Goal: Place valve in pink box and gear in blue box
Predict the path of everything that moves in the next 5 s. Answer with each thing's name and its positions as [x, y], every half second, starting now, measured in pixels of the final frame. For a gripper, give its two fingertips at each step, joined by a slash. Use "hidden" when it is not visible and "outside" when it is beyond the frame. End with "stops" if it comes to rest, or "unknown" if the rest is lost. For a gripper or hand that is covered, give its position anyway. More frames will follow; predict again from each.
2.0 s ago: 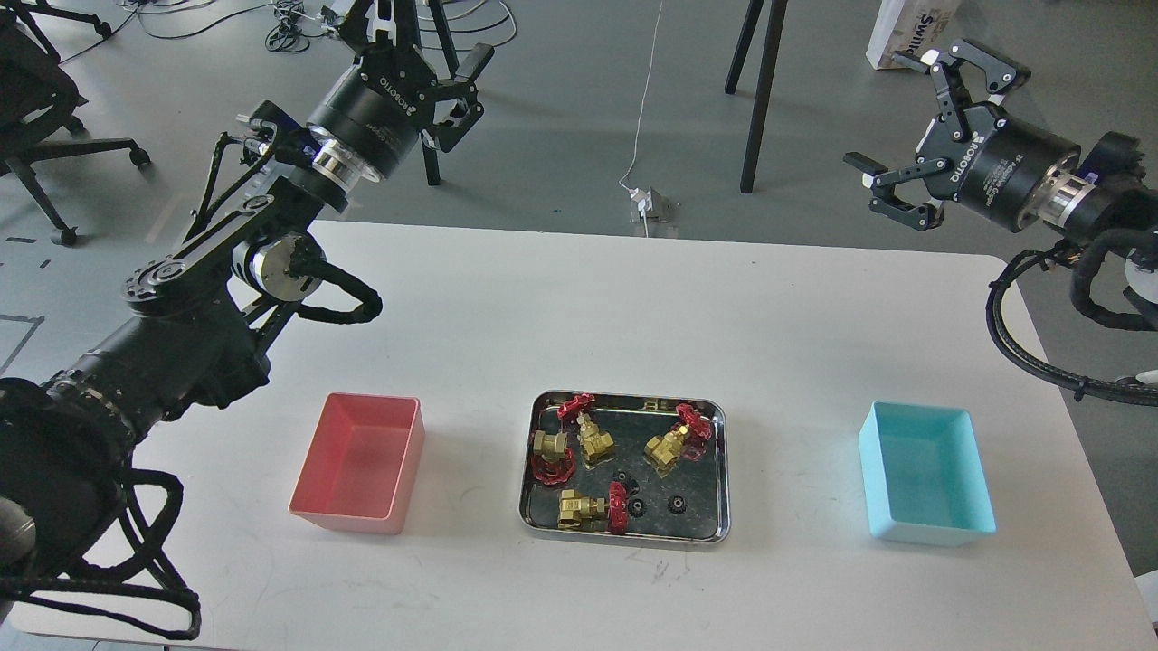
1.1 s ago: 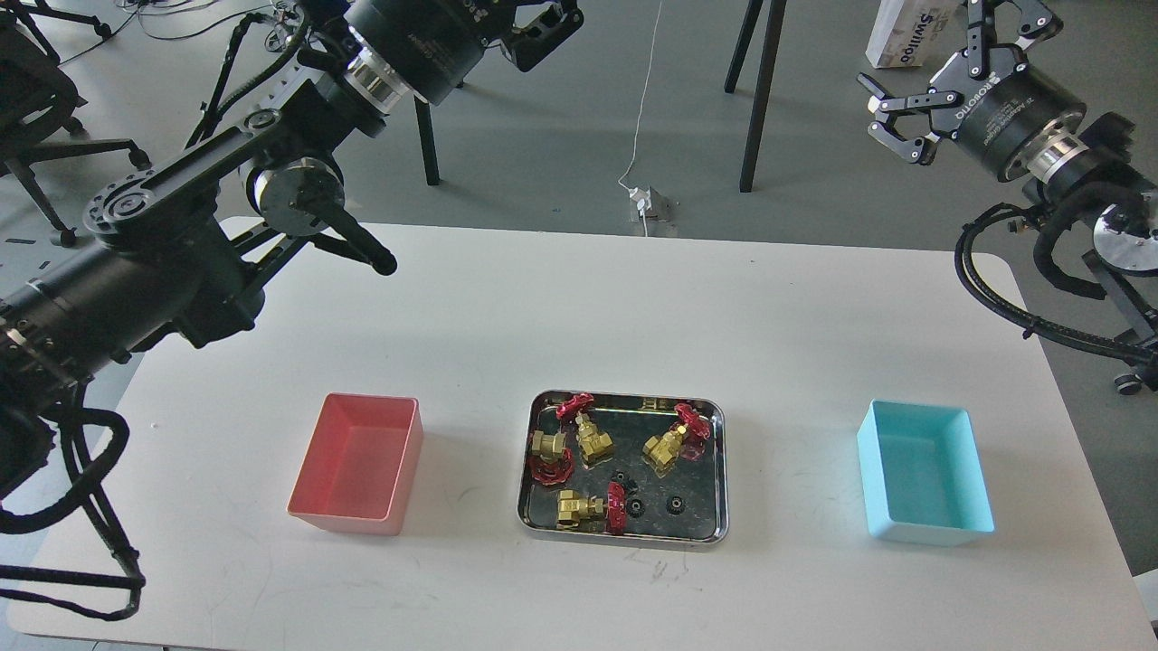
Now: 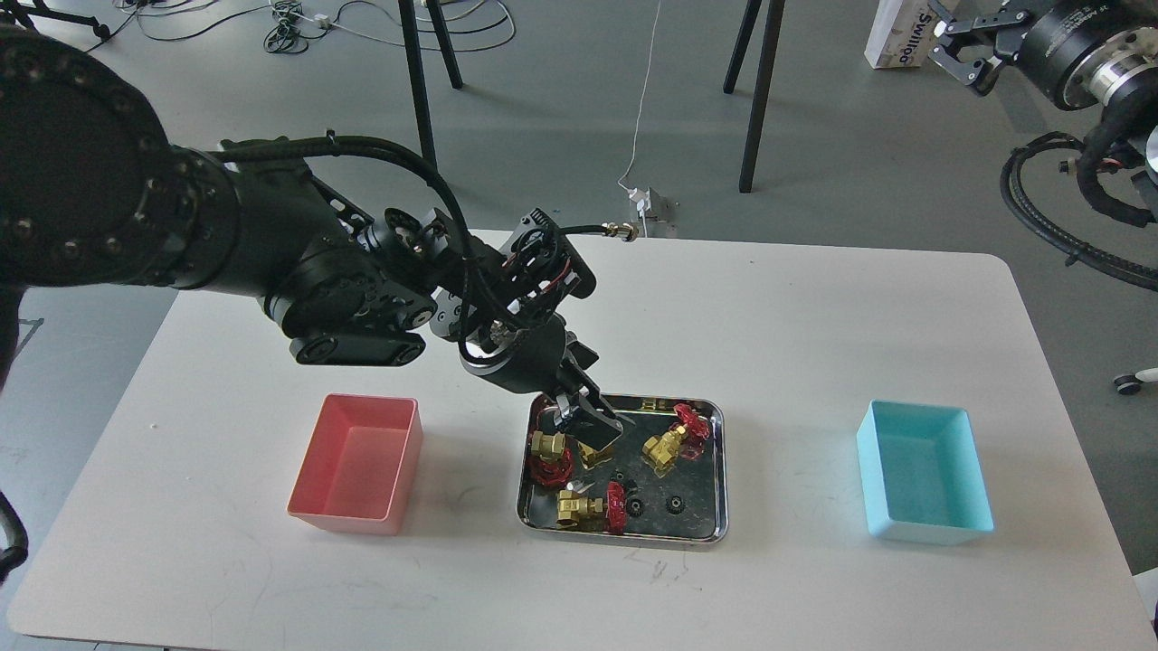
brass valve with red handwheel: [550, 458] [550, 458] [550, 458] [550, 458] [550, 458] [553, 453] [550, 437] [515, 384] [363, 357] [343, 432] [359, 439]
robot's left gripper: [609, 424]/[573, 364] [593, 461]/[561, 405] [572, 474]/[547, 426] [554, 472]/[537, 434] [535, 468]/[523, 437] [537, 457]/[530, 441] [533, 442]/[530, 434] [504, 399]/[500, 391] [343, 362]/[337, 355] [326, 446]/[321, 439] [344, 451]/[338, 444]
robot's right gripper: outside/[937, 1] outside/[884, 16] outside/[880, 44] outside/[877, 55] outside/[872, 72] outside/[874, 79] [947, 13]/[879, 92] outside/[893, 67] outside outside outside/[903, 1]

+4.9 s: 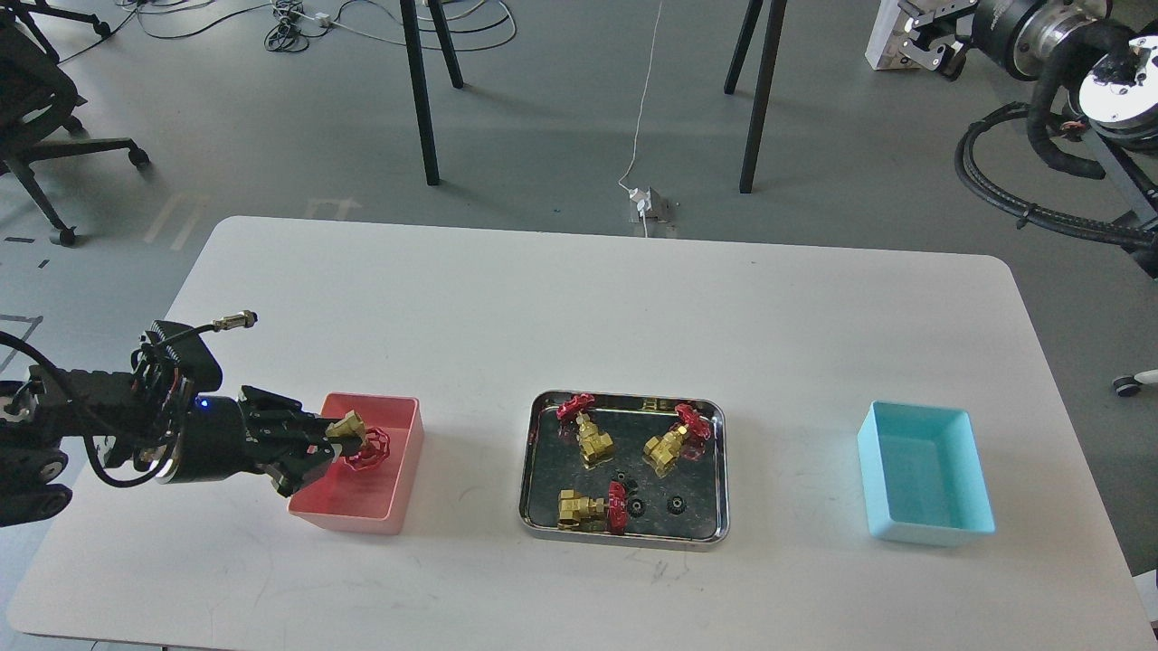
robot's left gripper: [341, 453]/[336, 447] [345, 455]/[339, 446] [349, 457]/[337, 441] [350, 466]/[333, 444] [369, 325]/[333, 305] outside/[542, 81] [614, 62]/[662, 150] [618, 88]/[662, 173] [623, 109]/[664, 192] [620, 117]/[661, 199] [617, 123]/[659, 204]
robot's right gripper: outside outside/[897, 15] outside/[896, 32] outside/[896, 38] outside/[884, 41] [730, 189]/[783, 233] [707, 436]/[733, 419] [668, 494]/[696, 475] [658, 511]/[687, 491] stops

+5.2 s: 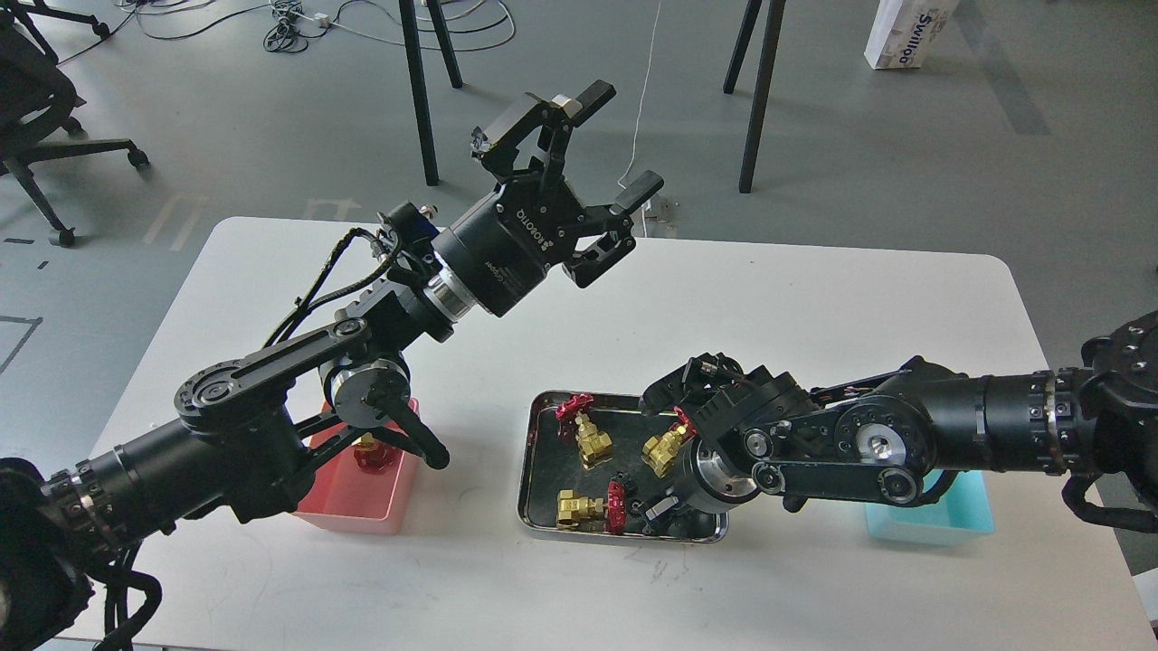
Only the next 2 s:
small black gear: hidden hidden [646, 492] [867, 338] [956, 419]
robot's left gripper: [616, 124]/[658, 206] [613, 122]/[655, 203] [614, 122]/[655, 203] [622, 125]/[664, 207] [644, 130]/[685, 212]
robot's right gripper: [651, 512]/[678, 495] [658, 509]/[672, 500] [665, 477]/[672, 473] [850, 340]/[857, 340] [947, 419]/[973, 422]

